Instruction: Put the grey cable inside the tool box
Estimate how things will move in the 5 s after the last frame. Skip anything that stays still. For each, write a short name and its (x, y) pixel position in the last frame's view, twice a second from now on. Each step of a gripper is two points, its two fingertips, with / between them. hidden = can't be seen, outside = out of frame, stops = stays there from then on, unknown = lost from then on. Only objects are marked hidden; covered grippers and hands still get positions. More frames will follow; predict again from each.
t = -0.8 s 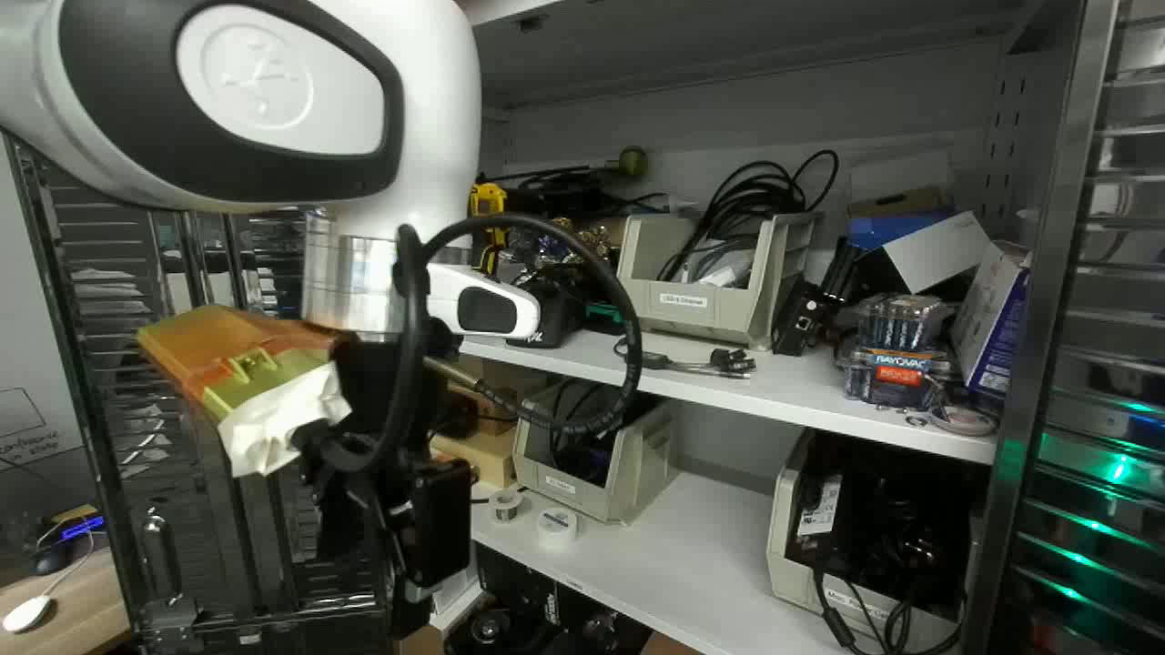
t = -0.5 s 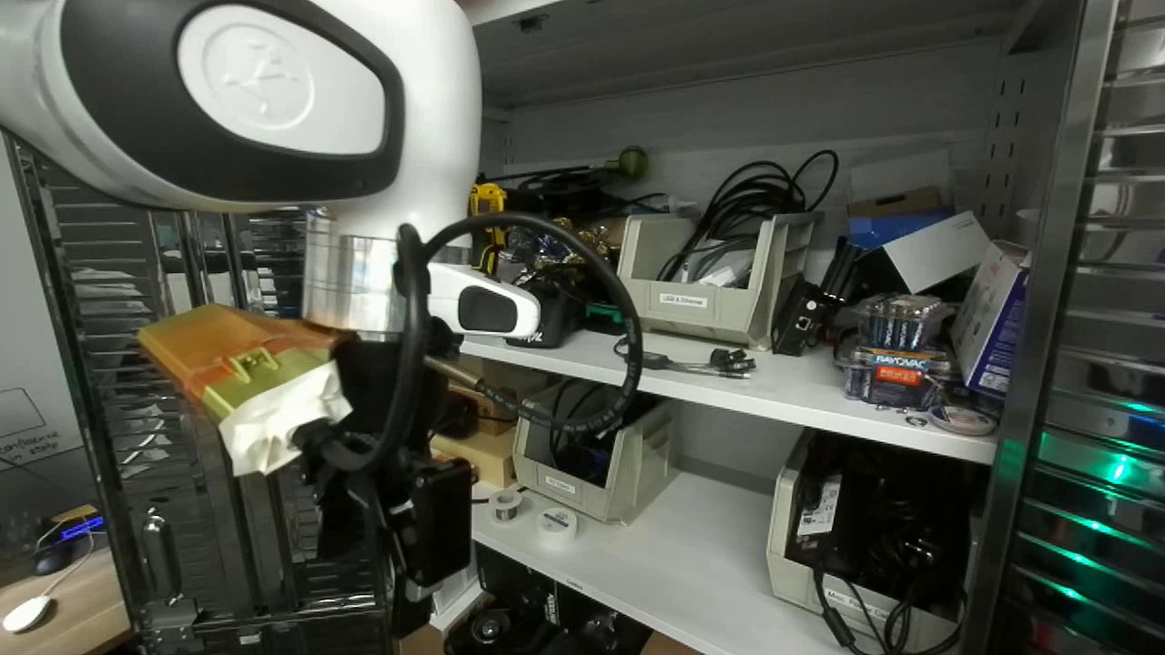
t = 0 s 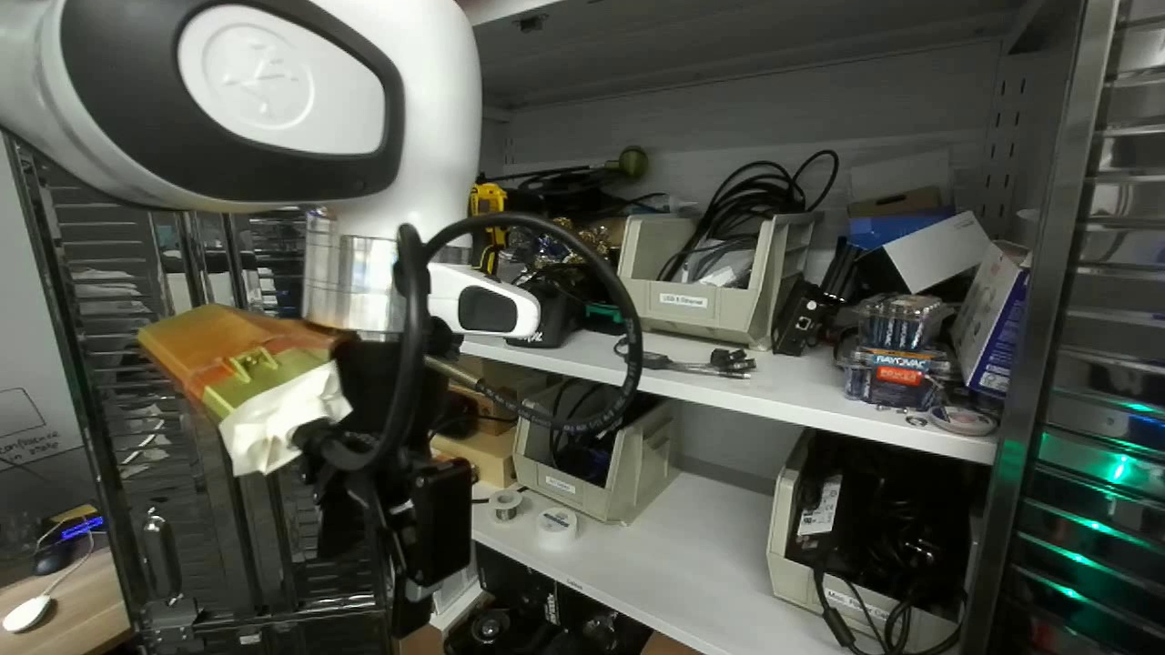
grey cable: (686, 360) (686, 360) (686, 360) (686, 360) (686, 360) (686, 360) (686, 360) (686, 360) (665, 357) (659, 359) (673, 338)
gripper: (411, 624)/(339, 557) (451, 597)/(384, 537) (554, 510)/(505, 465) (613, 410)/(580, 376) (637, 390)/(615, 357) (645, 364)/(630, 333) (659, 382)/(647, 354) (662, 375)/(652, 352) (657, 372)/(653, 363) (660, 374)/(653, 366) (677, 353)/(668, 343)

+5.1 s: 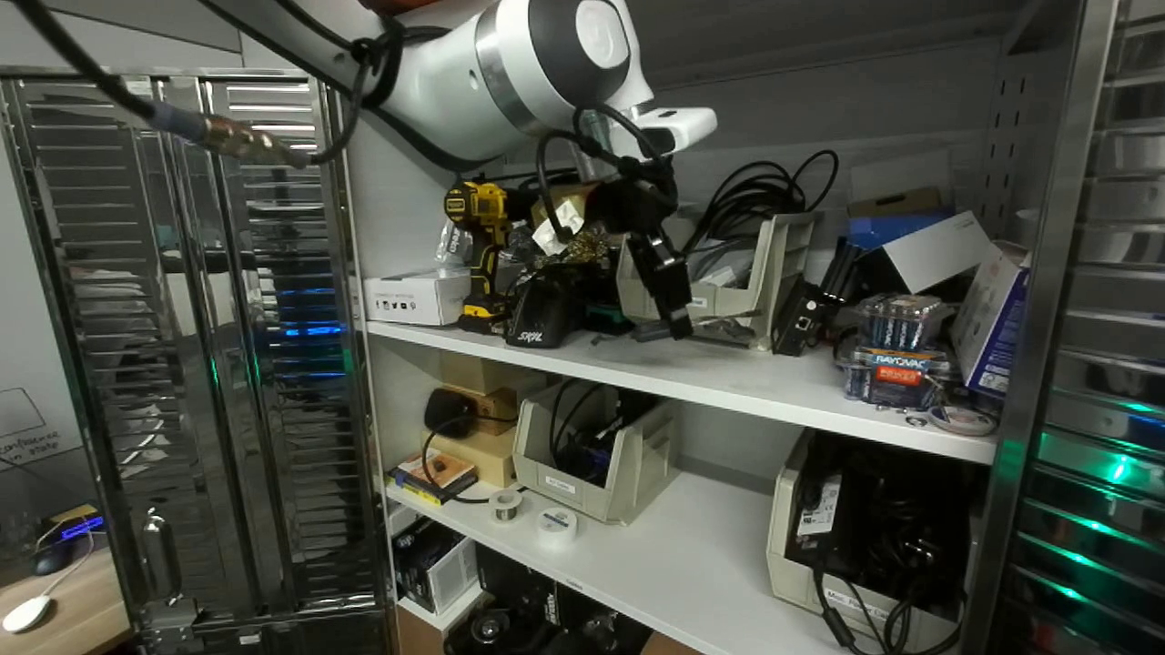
grey cable: (677, 331) (697, 278) (693, 224) (698, 199) (702, 201) (707, 222) (710, 255) (704, 273) stops
gripper: (685, 334)/(676, 324) (691, 278)/(680, 264) (685, 225)/(674, 211) (701, 201)/(688, 188) (718, 205)/(702, 196) (716, 226)/(696, 224) (732, 237)/(712, 238) (749, 225)/(710, 228) (726, 227)/(676, 221) (688, 242)/(639, 225) (653, 291)/(599, 270)

